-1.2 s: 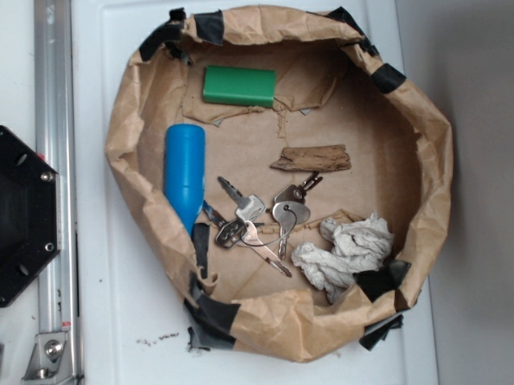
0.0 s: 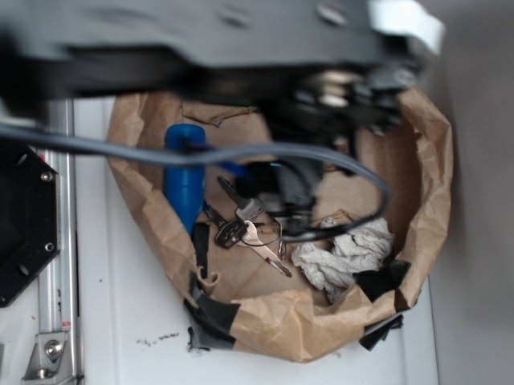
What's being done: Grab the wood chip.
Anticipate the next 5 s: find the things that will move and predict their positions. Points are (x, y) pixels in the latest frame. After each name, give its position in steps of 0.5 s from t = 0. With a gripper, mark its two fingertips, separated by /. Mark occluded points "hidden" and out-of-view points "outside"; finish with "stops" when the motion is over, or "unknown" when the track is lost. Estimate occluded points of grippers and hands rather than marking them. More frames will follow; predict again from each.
brown wood chip: (312, 158) (312, 158) (312, 158) (312, 158) (316, 158) (330, 159) (338, 160) (342, 159) (345, 157) (341, 156) (339, 154)
black robot gripper: (296, 201)/(296, 116) (302, 200)/(303, 118) (250, 184)/(260, 105) (269, 174)/(283, 99) (296, 171)/(310, 100) (313, 173)/(328, 104) (321, 178)/(335, 109) (321, 185)/(334, 117) (328, 194)/(337, 123) (338, 202)/(340, 128) (344, 187)/(344, 133)

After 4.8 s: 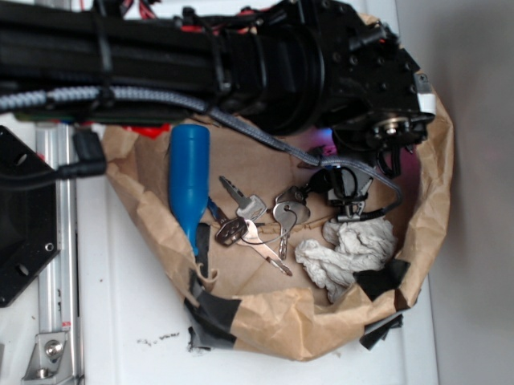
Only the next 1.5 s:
brown wood chip: (341, 156) (336, 151) (303, 149) (273, 144)
black robot gripper: (347, 198)/(347, 131) (340, 171)/(339, 137) (303, 164)/(305, 136) (274, 160)/(276, 130)

